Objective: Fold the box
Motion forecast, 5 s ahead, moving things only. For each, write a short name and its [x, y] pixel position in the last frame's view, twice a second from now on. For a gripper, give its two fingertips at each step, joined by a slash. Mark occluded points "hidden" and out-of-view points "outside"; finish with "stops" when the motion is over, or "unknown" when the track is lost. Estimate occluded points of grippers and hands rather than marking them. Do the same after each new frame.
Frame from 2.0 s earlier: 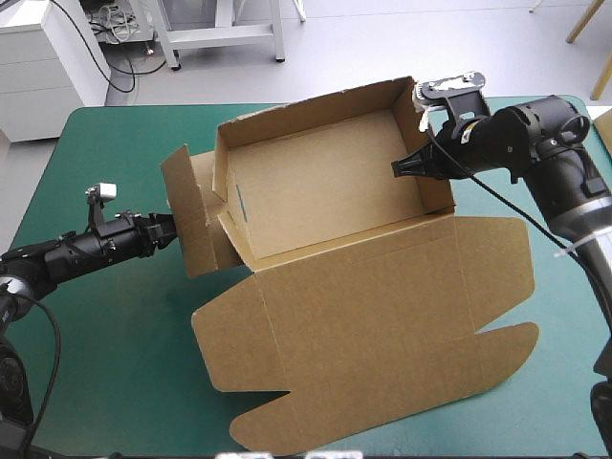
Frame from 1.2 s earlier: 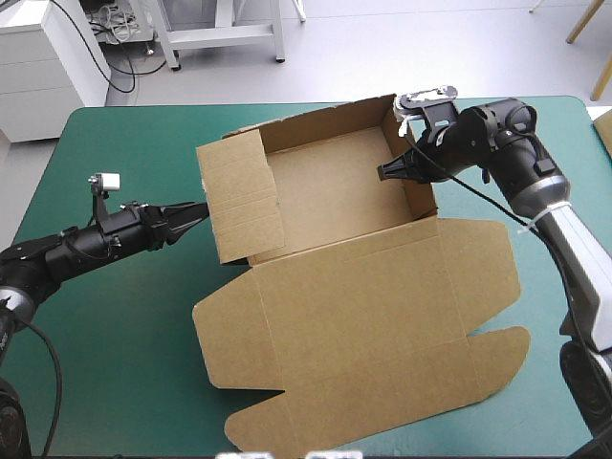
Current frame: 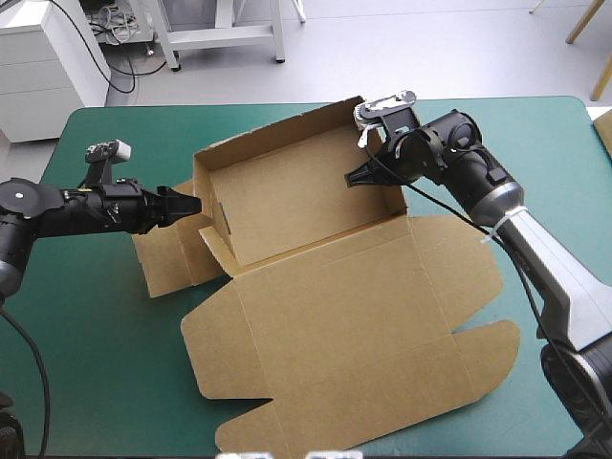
brown cardboard box: [326, 278] [345, 276] [346, 268] [346, 260] [334, 249] [319, 246] [340, 239] [343, 247] [349, 248] [351, 250] [343, 252]
left gripper: [200, 201]/[200, 208] [206, 187]/[206, 195] [166, 188]/[166, 196] [125, 189]/[125, 197] [152, 218]/[153, 224] [184, 209]/[184, 215] [196, 192]/[197, 198] [198, 180]/[199, 187] [218, 177]/[219, 185] [229, 173]/[230, 181] [237, 181]/[236, 191]
right gripper: [371, 178]/[381, 175] [385, 178]/[395, 175] [396, 167]/[405, 164] [406, 156]/[416, 153] [408, 151]/[417, 148] [401, 146]/[411, 143] [410, 144]/[419, 141] [400, 146]/[410, 143] [395, 146]/[404, 143] [392, 148]/[402, 145] [383, 151]/[392, 148]

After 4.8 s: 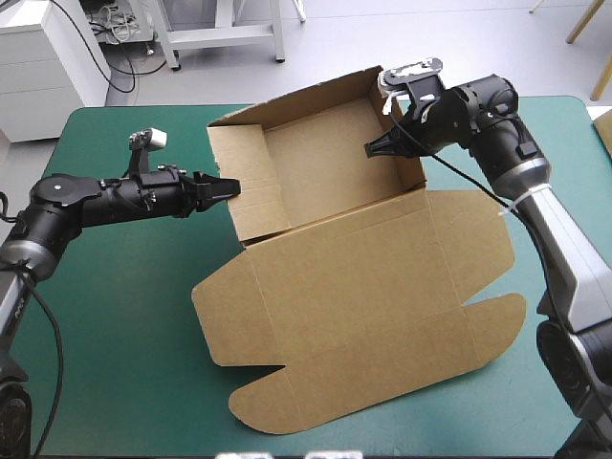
brown cardboard box: [348, 251] [333, 253] [333, 279] [332, 290] [330, 289] [328, 289] [328, 289] [328, 289] [328, 289] [349, 287] [413, 275]
left gripper: [239, 183]/[240, 191] [233, 178]/[228, 189] [245, 189]/[235, 197] [254, 186]/[238, 193] [260, 172]/[239, 181] [266, 157]/[239, 169] [225, 127]/[215, 147] [182, 172]/[185, 204] [158, 292]/[171, 340] [151, 336]/[170, 392] [150, 339]/[170, 396]
right gripper: [389, 148]/[399, 145] [371, 155]/[381, 152] [379, 179]/[389, 178] [378, 178]/[393, 179] [370, 160]/[394, 164] [363, 141]/[395, 149] [366, 133]/[400, 143] [365, 148]/[397, 159] [370, 181]/[388, 186] [392, 185]/[403, 186] [464, 179]/[472, 181]

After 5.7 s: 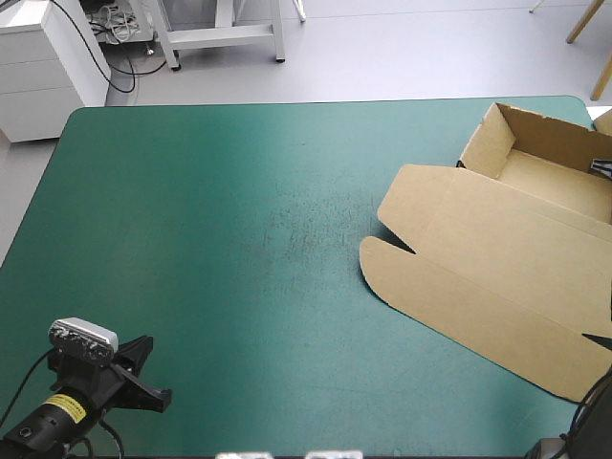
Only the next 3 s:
right gripper: [608, 175]/[610, 179] [600, 147]/[610, 157] outside [482, 213]/[525, 188] [478, 336]/[510, 298] [476, 354]/[507, 314] [474, 372]/[504, 331]

